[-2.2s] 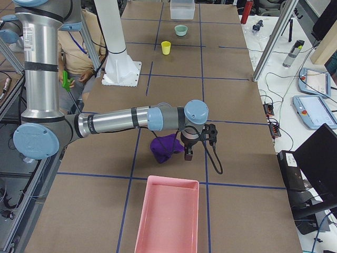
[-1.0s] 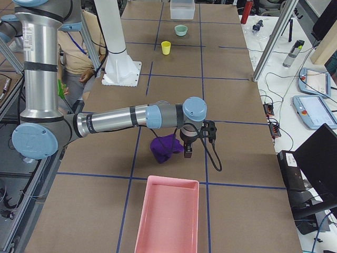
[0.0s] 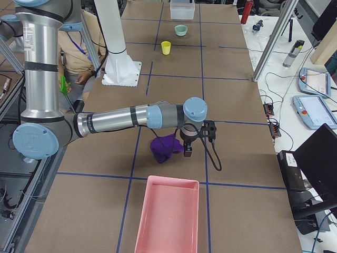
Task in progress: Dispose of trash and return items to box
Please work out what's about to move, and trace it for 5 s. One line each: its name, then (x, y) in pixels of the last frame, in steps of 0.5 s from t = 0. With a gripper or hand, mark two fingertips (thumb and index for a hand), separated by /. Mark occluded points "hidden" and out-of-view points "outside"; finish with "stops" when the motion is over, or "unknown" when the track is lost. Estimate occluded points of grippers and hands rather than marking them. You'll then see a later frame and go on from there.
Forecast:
yellow cup: (166, 48) (166, 48) (166, 48) (166, 48) (166, 48) (166, 48) (166, 48) (166, 48) (172, 40) (180, 31) hidden
green-handled reacher stick: (67, 97) (71, 93) (74, 91) (74, 90) (71, 90) (70, 91) (69, 92) (69, 93) stops
hand on the left: (61, 83)/(60, 88) (64, 80)/(63, 86) (67, 78)/(67, 84) (68, 77)/(68, 83) (68, 73)/(66, 78) (66, 71)/(65, 76) (65, 71)/(64, 76) (65, 71)/(64, 76) (65, 71)/(64, 76) (66, 71)/(65, 76) (67, 73)/(66, 79)
hand on the right: (77, 77)/(75, 83) (76, 74)/(74, 80) (75, 72)/(73, 78) (75, 71)/(73, 77) (71, 65)/(69, 71) (68, 65)/(65, 70) (65, 66)/(61, 71) (64, 68)/(60, 73) (64, 69)/(61, 73) stops
robot's left gripper: (192, 1)/(190, 5) (189, 14)/(187, 18) (179, 32)/(178, 35) (170, 38)/(169, 41) (168, 39)/(167, 43) (167, 42)/(167, 47) (167, 44)/(166, 48) (165, 47)/(165, 48) (171, 41)/(171, 41) (186, 18)/(186, 19) (189, 1)/(189, 2)

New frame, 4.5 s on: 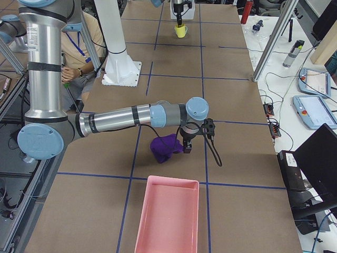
yellow cup: (180, 31) hidden hidden hidden hidden hidden (181, 5) stops
hand on the left: (66, 71)/(65, 76) (67, 73)/(66, 79) (68, 76)/(66, 82) (68, 78)/(66, 85) stops
robot's left gripper: (185, 19)/(185, 20) (189, 2)/(188, 2) outside outside outside (182, 3)/(182, 3) (181, 7)/(181, 7) (180, 8)/(180, 8) (180, 8)/(180, 8) (181, 6)/(179, 8) (183, 3)/(180, 6)

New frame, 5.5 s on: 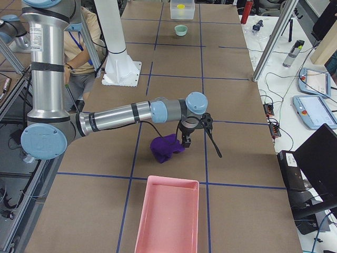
purple cloth: (166, 148) (166, 148) (166, 148) (166, 148) (167, 145) (168, 143) (174, 152) (185, 183) (187, 203) (180, 208) (173, 214)
hand on the right: (63, 70)/(61, 76) outside outside outside outside (61, 74)/(61, 81) (54, 74)/(55, 82) (54, 74)/(55, 82) (54, 72)/(55, 80) (55, 69)/(54, 75) (56, 66)/(53, 71)
robot's left gripper: outside outside outside outside outside outside (189, 1)/(188, 4) (188, 5)/(187, 8) (188, 7)/(187, 9) (187, 9)/(186, 11) (184, 17)/(182, 20)
robot's right gripper: (181, 129)/(183, 145) (175, 127)/(178, 141) (175, 142)/(178, 156) (174, 148)/(175, 156) (175, 144)/(175, 145) (178, 129)/(178, 130) (181, 146)/(182, 147) (202, 169)/(202, 170) (186, 193)/(186, 194) (177, 207)/(178, 208) (178, 208)/(178, 209)

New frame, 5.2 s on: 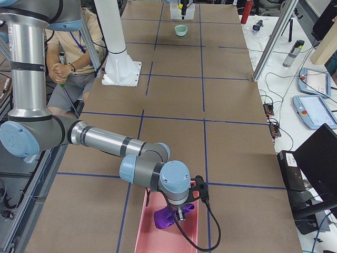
pale green bowl: (181, 30) (181, 30) (181, 30) (181, 30) (181, 30) (181, 29) (180, 25) (179, 21) (179, 16) (180, 5) (180, 0)
hand on the left: (65, 79)/(63, 83) (60, 77)/(60, 81) (57, 75)/(58, 81) outside outside (66, 73)/(64, 80) (67, 71)/(66, 77) (68, 69)/(69, 73) (68, 67)/(71, 71) stops
hand on the right: (57, 65)/(53, 70) (55, 70)/(55, 77) (54, 74)/(56, 82) (55, 73)/(56, 81) (58, 72)/(58, 79) (60, 71)/(60, 78) (61, 70)/(60, 76) (62, 68)/(60, 74) stops
robot's left gripper: (184, 17)/(182, 21) (184, 17)/(182, 21) (184, 17)/(182, 21) (182, 20)/(181, 25) (180, 24)/(179, 29) (180, 26)/(178, 31) (179, 29)/(179, 30) (180, 28)/(180, 28) (180, 15)/(180, 15) (182, 2)/(181, 2) outside
robot's right gripper: (178, 208)/(178, 209) (177, 207)/(177, 208) (180, 195)/(182, 205) (191, 162)/(195, 181) (192, 151)/(196, 169) (190, 149)/(194, 166) stops

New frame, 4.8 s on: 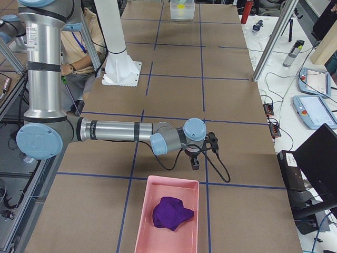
robot's left gripper: outside outside outside outside outside outside outside outside outside outside (181, 0)/(181, 3)
robot's right gripper: (190, 149)/(194, 166) (190, 150)/(194, 167) (189, 151)/(193, 168) (189, 152)/(193, 169) (189, 152)/(193, 169) (189, 151)/(193, 168) (189, 151)/(193, 167) (190, 148)/(194, 164) (191, 138)/(195, 154) (190, 137)/(194, 153) (189, 133)/(192, 149)

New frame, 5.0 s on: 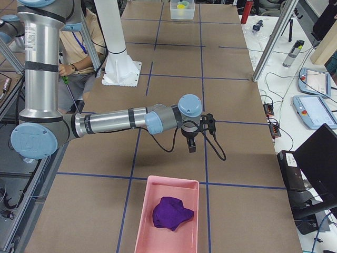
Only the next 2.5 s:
robot's left gripper: (181, 1)/(181, 4) (179, 3)/(179, 6) (179, 0)/(178, 4) outside stops

